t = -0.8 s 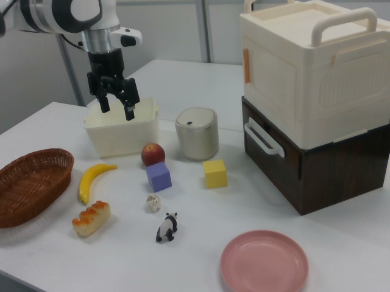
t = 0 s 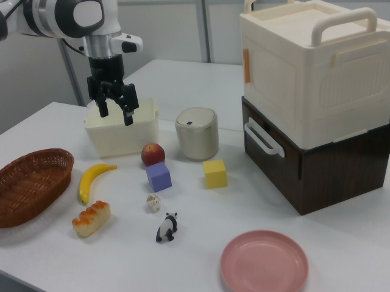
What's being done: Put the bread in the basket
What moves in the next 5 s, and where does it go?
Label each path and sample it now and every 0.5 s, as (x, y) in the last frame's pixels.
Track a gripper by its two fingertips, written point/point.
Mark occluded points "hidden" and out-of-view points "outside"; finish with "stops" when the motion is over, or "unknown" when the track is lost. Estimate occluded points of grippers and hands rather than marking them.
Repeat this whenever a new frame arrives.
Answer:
bread roll with orange top: (91, 219) (91, 219) (91, 219) (91, 219) (91, 219) (91, 219) (91, 219) (91, 219) (92, 202) (94, 183) (86, 170)
gripper: (129, 124)/(106, 117) (128, 126)/(105, 119) (111, 145)/(88, 138) (94, 182)/(70, 174) (95, 203)/(71, 195) (98, 207)/(75, 200) (100, 213)/(77, 206) (103, 220)/(80, 212) (102, 222)/(86, 217) (101, 210)/(93, 207) (99, 160)/(91, 157)

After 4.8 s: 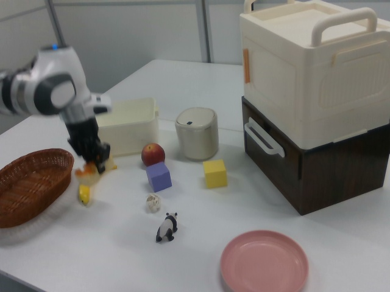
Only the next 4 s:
bread roll with orange top: (94, 170) (66, 170) (38, 171) (11, 172) (19, 177) (27, 182) (35, 187) stops
gripper: (101, 171)/(94, 169) (76, 159)/(68, 157) (30, 167)/(21, 167) (18, 173)/(6, 173) (23, 167)/outside (57, 149)/(36, 147) (106, 130)/(88, 124) (117, 125)/(95, 120) (122, 121)/(101, 114)

